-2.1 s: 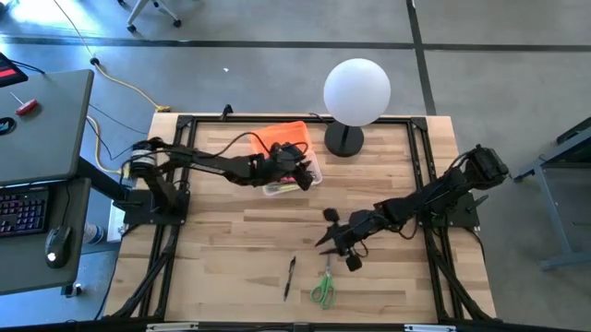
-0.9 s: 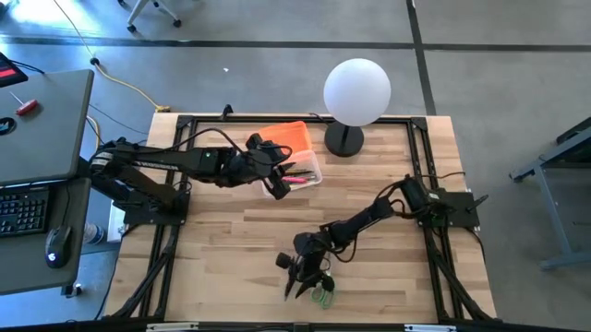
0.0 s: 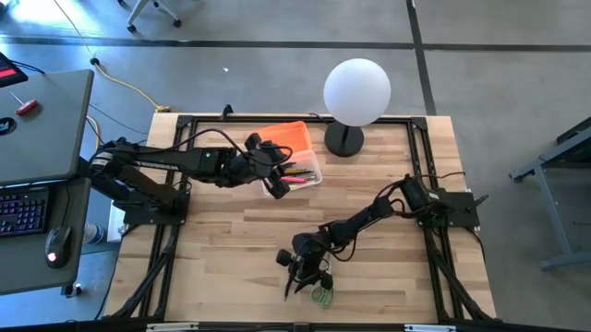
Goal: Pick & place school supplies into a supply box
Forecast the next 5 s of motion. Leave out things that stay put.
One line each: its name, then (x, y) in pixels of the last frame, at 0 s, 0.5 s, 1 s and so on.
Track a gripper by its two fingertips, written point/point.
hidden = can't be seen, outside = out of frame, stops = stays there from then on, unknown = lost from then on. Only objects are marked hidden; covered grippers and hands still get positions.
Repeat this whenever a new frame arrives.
black pen: (290, 279) (290, 277) (289, 275) (286, 244) hidden (288, 175) stops
robot's left gripper: (287, 155)/(292, 163) (287, 153)/(292, 161) (286, 155)/(291, 163) (285, 155)/(290, 163) (262, 125)/(270, 131) (262, 120)/(270, 126) (264, 121)/(272, 127) (265, 125)/(273, 131) (266, 126)/(273, 132) (268, 131)/(276, 137) (275, 145)/(281, 151)
robot's right gripper: (294, 294)/(289, 291) (292, 298)/(286, 295) (287, 291)/(287, 291) (276, 257)/(276, 256) (277, 193)/(277, 192) (282, 177)/(281, 175) (283, 174)/(283, 170) (300, 190)/(299, 184) (350, 282)/(345, 279) (337, 306)/(332, 304) (334, 303)/(329, 301)

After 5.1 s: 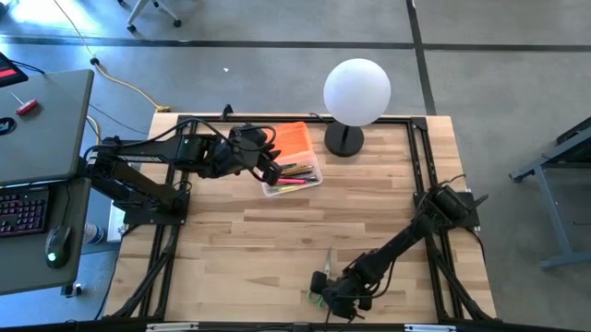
black pen: (289, 174) (289, 174) (289, 174) hidden hidden hidden hidden hidden hidden hidden (308, 218)
green-handled scissors: (324, 284) (322, 280) (304, 228) hidden hidden hidden hidden (289, 187) (290, 191) (295, 202) (303, 218)
clear supply box with orange lid: (287, 158) (287, 158) (287, 158) (287, 158) (287, 158) (287, 158) (287, 159) (286, 165) (285, 174) (290, 187) (298, 202)
robot's left gripper: (275, 145)/(281, 151) (279, 153)/(284, 160) (279, 156)/(285, 163) (279, 156)/(285, 163) (280, 157)/(285, 163) (280, 157)/(285, 164) (280, 158)/(285, 164) (281, 147)/(287, 153) (281, 147)/(287, 154) (280, 151)/(286, 157) (257, 174)/(264, 179)
robot's right gripper: (334, 301)/(330, 300) (328, 288)/(327, 288) (303, 237)/(303, 236) (278, 189)/(278, 189) (280, 186)/(279, 185) (279, 184)/(279, 182) (281, 193)/(280, 189) (290, 205)/(289, 201) (293, 210)/(291, 206) (299, 214)/(299, 213) (313, 236)/(313, 236)

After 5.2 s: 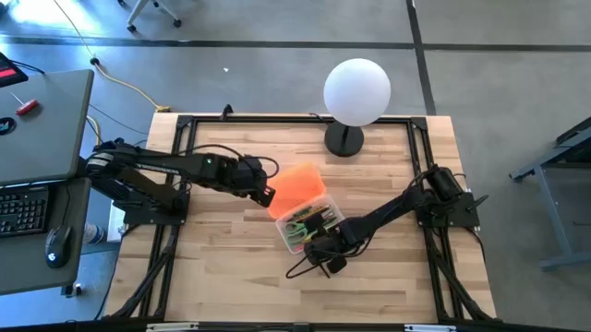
black pen: (308, 218) (308, 217) (308, 217) (308, 217) (309, 218) (311, 219) (312, 221) hidden hidden hidden (332, 267)
green-handled scissors: (307, 224) (306, 223) (306, 222) (306, 222) (307, 223) (309, 224) (311, 225) hidden (319, 232) (323, 257) (327, 278)
clear supply box with orange lid: (302, 208) (301, 208) (300, 207) (301, 206) (304, 206) (307, 206) (311, 208) (317, 212) (321, 221) (327, 242) (333, 255)
robot's left gripper: (257, 185)/(264, 189) (261, 184)/(268, 187) (262, 175)/(262, 175) (258, 171)/(259, 171) (269, 173)/(269, 173) (280, 173)/(280, 173) (298, 179)/(298, 179) (303, 212)/(303, 212) (308, 210)/(308, 210) (309, 209)/(310, 209) (314, 211)/(314, 211)
robot's right gripper: (314, 243)/(313, 243) (313, 242)/(312, 240) (313, 241)/(311, 236) (319, 250)/(319, 250) (322, 242)/(322, 241) (322, 240)/(322, 240) (322, 240)/(322, 240) (321, 237)/(321, 237) (323, 247)/(323, 247) (324, 261)/(324, 261) (324, 256)/(324, 256)

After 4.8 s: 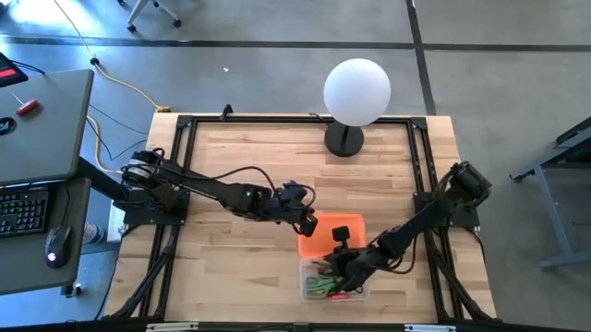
black pen: (332, 268) (332, 267) (332, 267) (331, 264) (322, 250) (315, 240) (315, 239) (316, 239) (319, 238) (324, 237) (328, 236)
green-handled scissors: (327, 282) (327, 274) (327, 274) (325, 271) (319, 257) (313, 245) (314, 245) (315, 245) (318, 244) (322, 243) (325, 241)
clear supply box with orange lid: (333, 257) (332, 253) (332, 253) (330, 250) (316, 238) (306, 228) (307, 228) (308, 228) (313, 227) (320, 226) (326, 227)
robot's left gripper: (313, 211)/(313, 211) (310, 209)/(310, 210) (294, 203)/(294, 203) (305, 205)/(305, 205) (305, 206)/(305, 206) (292, 195)/(292, 195) (261, 189)/(262, 190) (266, 197)/(266, 197) (287, 197)/(287, 197) (296, 203)/(296, 203) (312, 205)/(312, 205)
robot's right gripper: (324, 259)/(324, 259) (326, 256)/(326, 256) (361, 276)/(361, 276) (361, 305)/(361, 305) (354, 284)/(354, 284) (342, 253)/(342, 253) (346, 258)/(346, 258) (342, 256)/(342, 256) stops

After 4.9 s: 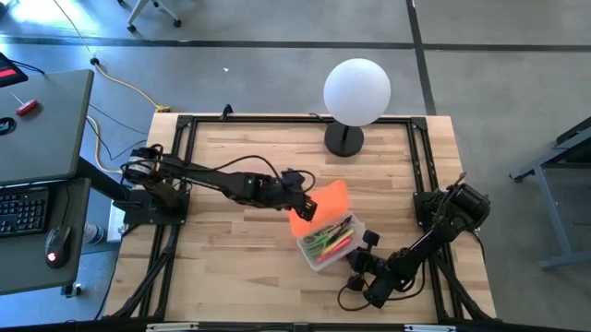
robot's left gripper: (309, 202)/(310, 202) (317, 220)/(317, 220) (320, 223)/(320, 223) (321, 224)/(321, 224) (285, 187)/(285, 187) (290, 189)/(290, 189) (310, 190)/(310, 190) (320, 214)/(320, 214) (325, 221)/(325, 221) (325, 247)/(325, 247) (320, 250)/(320, 250)
robot's right gripper: (341, 251)/(341, 251) (343, 256)/(343, 255) (345, 270)/(345, 270) (352, 268)/(352, 268) (354, 261)/(354, 261) (357, 253)/(357, 253) (354, 247)/(354, 247) (352, 240)/(352, 240) (355, 245)/(355, 245) (353, 227)/(353, 227) (350, 229)/(350, 229)

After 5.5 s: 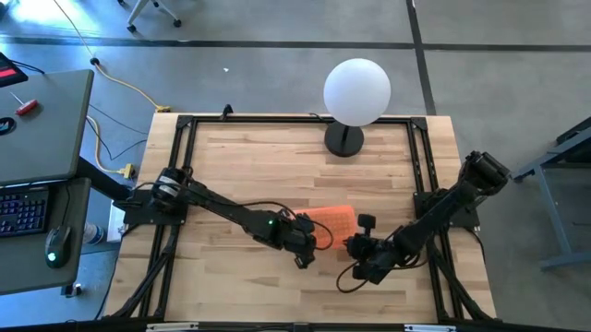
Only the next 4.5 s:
robot's left gripper: (302, 239)/(302, 240) (296, 229)/(296, 229) (265, 200)/(265, 201) (239, 202)/(239, 203) (244, 196)/(244, 198) (235, 199)/(235, 200) (235, 205)/(235, 208) stops
robot's right gripper: (344, 244)/(344, 244) (342, 240)/(342, 240) (373, 213)/(373, 213) (393, 239)/(393, 239) (402, 232)/(402, 232) (390, 209)/(390, 209) (388, 222)/(388, 222) (387, 222)/(387, 222) (373, 200)/(373, 200) (372, 187)/(372, 187)

